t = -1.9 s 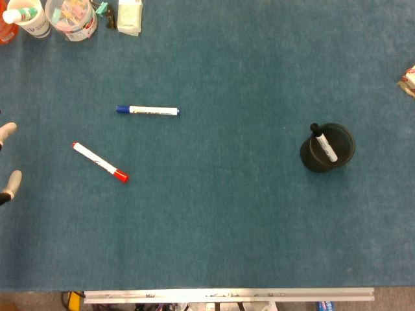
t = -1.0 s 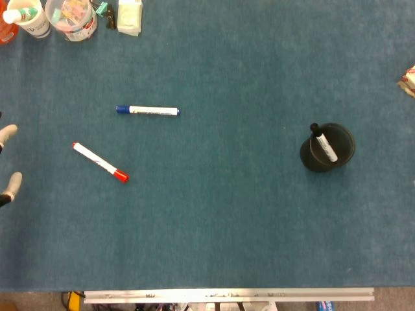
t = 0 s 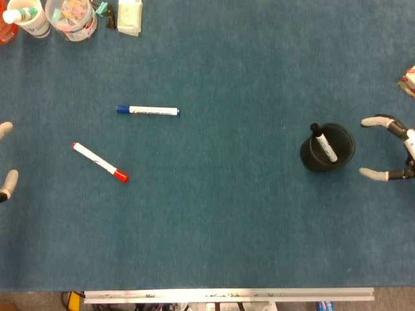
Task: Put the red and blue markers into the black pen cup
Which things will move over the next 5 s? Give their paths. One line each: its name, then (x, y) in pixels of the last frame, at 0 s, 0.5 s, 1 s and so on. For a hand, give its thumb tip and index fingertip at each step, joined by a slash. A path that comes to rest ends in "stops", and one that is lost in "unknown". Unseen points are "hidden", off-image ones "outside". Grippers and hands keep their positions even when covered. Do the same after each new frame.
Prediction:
black pen cup: (327, 148) (327, 148) (321, 146) (318, 144) (312, 143) (309, 138) (316, 127) (337, 111) (355, 93) (360, 98) (359, 99)
black-capped marker: (324, 143) (324, 143) (317, 140) (315, 139) (308, 137) (304, 130) (313, 117) (337, 100) (355, 82) (359, 88) (358, 89)
left robot hand: (15, 172)/(11, 124) (11, 172)/(7, 125) (7, 174)/(2, 126) (6, 175)/(1, 128) (5, 176)/(0, 129) (5, 175)/(0, 129) (8, 170)/(6, 123) (29, 164)/(37, 123) (59, 166)/(75, 140) (76, 171)/(88, 156) (101, 177)/(113, 165)
right robot hand: (361, 170)/(362, 122) (342, 166)/(343, 118) (327, 167)/(327, 119) (315, 167)/(318, 110) (306, 166)/(306, 111) (302, 160)/(301, 108) (308, 150)/(310, 95) (328, 135)/(338, 74) (344, 121)/(359, 54) (349, 127)/(362, 62) (348, 128)/(361, 64)

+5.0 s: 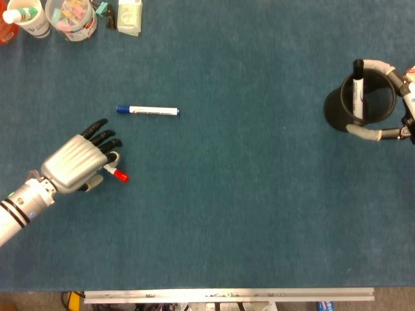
black pen cup: (359, 99) (362, 98) (362, 98) (363, 98) (365, 97) (368, 97) (366, 99) (342, 106) (293, 113) (252, 117) (224, 117)
red-capped marker: (101, 162) (101, 162) (101, 162) (101, 162) (101, 162) (102, 162) (106, 158) (108, 148) (101, 130) (103, 118) (124, 119)
black-capped marker: (358, 89) (361, 88) (361, 88) (362, 87) (363, 87) (367, 86) (365, 89) (338, 97) (286, 108) (243, 115) (216, 115)
left robot hand: (101, 177)/(113, 165) (114, 175)/(128, 161) (110, 177)/(124, 164) (112, 178)/(123, 168) (114, 178)/(121, 170) (116, 177)/(121, 171) (119, 175)/(124, 169) (119, 163)/(122, 154) (109, 141)/(110, 130) (107, 126)/(107, 112) (126, 125)/(125, 111)
right robot hand: (348, 128)/(361, 64) (350, 126)/(364, 63) (350, 126)/(364, 63) (351, 125)/(365, 62) (352, 124)/(367, 62) (356, 125)/(371, 62) (353, 126)/(369, 63) (330, 133)/(338, 71) (285, 140)/(283, 81) (248, 144)/(238, 87) (222, 143)/(212, 87)

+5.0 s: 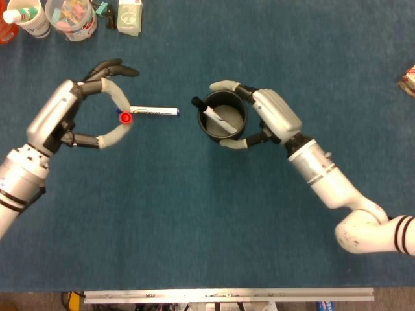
black pen cup: (222, 117) (202, 120) (198, 120) (192, 122) (192, 123) (210, 118) (253, 99) (273, 87) (286, 82) (292, 81) (295, 82)
red-capped marker: (126, 119) (159, 122) (174, 122) (185, 124) (189, 123) (219, 116) (265, 103) (286, 91) (300, 86) (306, 86) (310, 87)
black-capped marker: (215, 115) (193, 118) (188, 118) (183, 117) (184, 117) (210, 107) (248, 92) (268, 79) (282, 73) (287, 73) (290, 74)
left robot hand: (128, 126)/(127, 111) (158, 127)/(158, 113) (175, 126)/(175, 112) (184, 127)/(187, 109) (186, 124)/(196, 95) (166, 129)/(180, 81) (129, 127)/(143, 91) (116, 126)/(128, 100) (117, 121)/(129, 100) (123, 114)/(132, 98) (123, 112)/(129, 99)
right robot hand: (220, 143)/(211, 87) (200, 145)/(191, 90) (194, 146)/(185, 91) (189, 147)/(181, 92) (190, 149)/(181, 93) (207, 144)/(203, 87) (247, 125)/(243, 69) (265, 113)/(264, 54) (277, 109)/(278, 48) (282, 108)/(285, 47) (285, 109)/(288, 48)

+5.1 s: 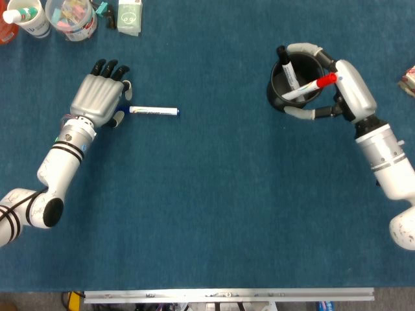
black pen cup: (295, 82) (297, 82) (299, 82) (300, 82) (300, 83) (292, 88) (274, 97) (245, 108) (214, 115) (197, 116) (188, 116)
red-capped marker: (310, 87) (313, 86) (314, 86) (316, 86) (315, 87) (307, 93) (287, 101) (257, 110) (228, 114) (211, 115) (201, 114)
blue-capped marker: (148, 110) (148, 110) (148, 112) (149, 115) (148, 117) (143, 115) (134, 108) (132, 100) (144, 101) (151, 106) (156, 112)
black-capped marker: (290, 74) (293, 73) (295, 73) (296, 72) (295, 74) (288, 80) (268, 89) (239, 99) (209, 104) (191, 104) (181, 103)
left robot hand: (123, 112)/(128, 99) (127, 115)/(132, 102) (129, 116)/(134, 106) (132, 118)/(135, 109) (131, 117)/(134, 109) (124, 114)/(128, 106) (113, 108)/(118, 98) (108, 100)/(112, 90) (119, 100)/(123, 90) (127, 104)/(132, 94) (133, 110)/(140, 100)
right robot hand: (285, 109)/(288, 48) (288, 108)/(290, 48) (289, 108)/(292, 48) (290, 108)/(293, 48) (289, 109)/(292, 49) (282, 115)/(284, 55) (266, 123)/(264, 64) (239, 133)/(234, 77) (211, 139)/(204, 83) (195, 140)/(188, 85) (185, 139)/(179, 85)

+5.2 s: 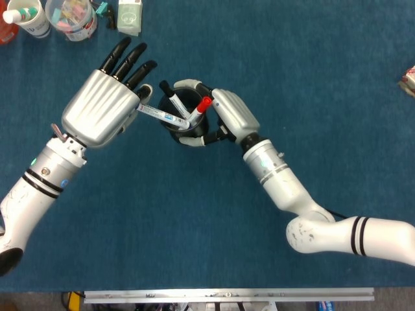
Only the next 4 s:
black pen cup: (184, 116) (186, 113) (206, 111) (224, 119) (220, 128) (211, 135) (213, 137) (223, 136) (226, 135)
red-capped marker: (196, 114) (196, 107) (215, 104) (234, 111) (229, 122) (219, 133) (219, 137) (229, 140) (234, 139)
blue-capped marker: (158, 114) (168, 103) (193, 96) (209, 108) (205, 122) (197, 135) (197, 139) (214, 140) (214, 140)
black-capped marker: (177, 103) (184, 97) (209, 96) (224, 106) (218, 118) (208, 127) (204, 129) (216, 132) (219, 132)
left robot hand: (136, 113)/(143, 103) (129, 112)/(146, 82) (102, 107)/(120, 59) (78, 107)/(90, 54) (68, 112)/(77, 57) (64, 116)/(73, 60) (66, 118)/(75, 62) (70, 119)/(80, 65) (74, 121)/(86, 66)
right robot hand: (180, 139)/(174, 85) (182, 136)/(179, 81) (203, 136)/(201, 79) (220, 144)/(215, 88) (217, 153)/(209, 100) (210, 160)/(200, 109) (211, 160)/(202, 102) (221, 163)/(212, 99) (239, 158)/(229, 94)

